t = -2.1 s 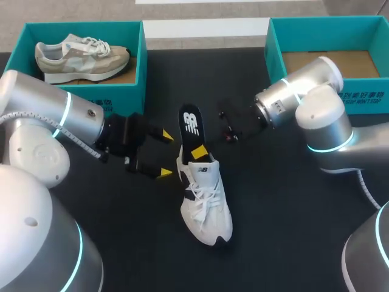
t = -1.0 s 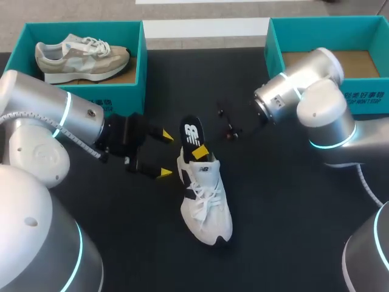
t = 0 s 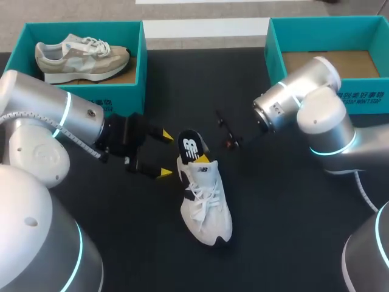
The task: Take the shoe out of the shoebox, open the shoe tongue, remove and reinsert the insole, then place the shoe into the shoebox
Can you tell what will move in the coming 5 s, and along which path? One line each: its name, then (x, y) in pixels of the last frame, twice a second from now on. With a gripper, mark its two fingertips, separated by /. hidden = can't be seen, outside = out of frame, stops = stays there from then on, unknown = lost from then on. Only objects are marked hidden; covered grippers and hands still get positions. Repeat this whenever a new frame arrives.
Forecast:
black insole with white logo: (200, 184) (201, 184) (202, 187) (203, 189) stops
robot's left gripper: (170, 145)/(170, 174) (170, 145)/(170, 174) (170, 145)/(170, 174) (170, 145)/(170, 174) (170, 145)/(170, 174) (170, 145)/(170, 174) (172, 145)/(171, 174) (155, 131)/(149, 160) (130, 113)/(125, 143) stops
robot's right gripper: (195, 169)/(196, 169) (196, 154)/(196, 153) (196, 160)/(196, 160) (195, 161)/(195, 160) (193, 147)/(194, 145) (200, 123)/(201, 121) (207, 128)/(207, 128) (204, 131)/(204, 131) (204, 130)/(204, 130) (194, 151)/(194, 151) (195, 164)/(195, 164)

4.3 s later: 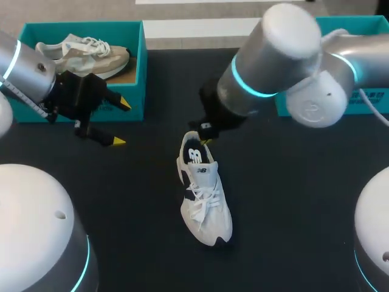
robot's right gripper: (202, 143)/(202, 143) (192, 162)/(192, 162) (202, 169)/(202, 169) (201, 164)/(201, 164) (198, 165)/(198, 165) (193, 159)/(193, 159) (195, 165)/(195, 165) (202, 165)/(202, 165) (198, 174)/(207, 172) (183, 180)/(213, 172) (181, 179)/(214, 171)

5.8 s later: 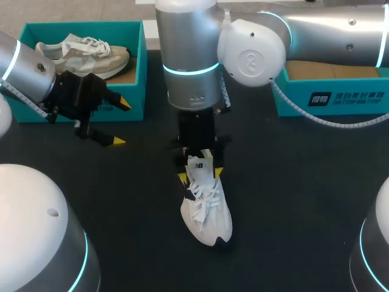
white sneaker with black patches: (204, 192) (204, 192) (204, 192) (204, 192) (204, 192) (204, 192) (208, 190) (212, 186) (217, 151) (228, 137) (256, 111)
black insole with white logo: (203, 193) (203, 193) (203, 193) (203, 193) (203, 193) (203, 193) (207, 192) (211, 189) (216, 155) (227, 141) (235, 131)
robot's right gripper: (186, 184)/(214, 180) (198, 173)/(206, 172) (196, 168)/(205, 166) (193, 144)/(209, 135) (190, 151)/(206, 124) (188, 147)/(192, 119) (194, 152)/(194, 130) (198, 142)/(198, 138) (205, 101)/(205, 98) (211, 94)/(212, 91) (249, 65)/(249, 62)

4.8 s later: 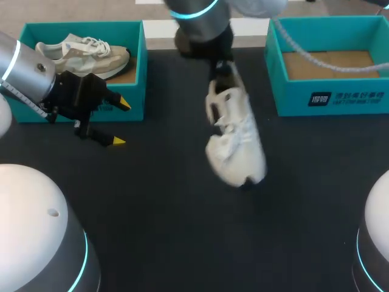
white sneaker with black patches: (235, 128) (288, 85) (289, 85) (320, 76) (351, 67) (381, 58) (380, 56) (367, 43) (355, 32) (352, 42) (349, 53)
robot's right gripper: (228, 79)/(229, 76) (281, 44)/(281, 41) (285, 43)/(286, 40) (332, 27)/(332, 25) (347, 22)/(347, 19) (388, 21)/outside outside outside outside outside outside

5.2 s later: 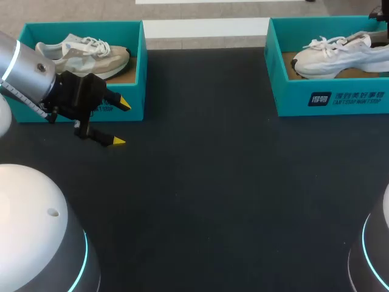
white sneaker with black patches: (348, 57) (346, 65) (345, 74) (343, 82) stops
robot's left gripper: (128, 114)/(123, 144) (128, 114)/(123, 144) (128, 114)/(123, 144) (128, 114)/(123, 144) (128, 114)/(123, 144) (128, 114)/(123, 144) (128, 114)/(123, 144) (115, 86)/(106, 118) (98, 77)/(76, 103) (94, 74)/(66, 93) (70, 58)/(37, 66)
robot's right gripper: outside outside outside outside (384, 83)/outside (375, 70)/outside (373, 54)/outside stops

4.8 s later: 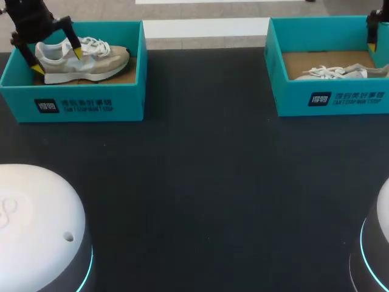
beige and white sneaker: (81, 60) (81, 60) (81, 60) (81, 60) (81, 60) (81, 60) (81, 60) (81, 60) (80, 53) (71, 22) (65, 3)
robot's left gripper: (78, 62)/(47, 75) (69, 59)/(37, 58) (67, 49)/(35, 47) (47, 39)/(18, 39) (51, 39)/(22, 39) (48, 44)/(28, 44) (45, 49)/(32, 49) (46, 55)/(31, 55) (41, 62)/(37, 62) (31, 37)/(27, 37) outside

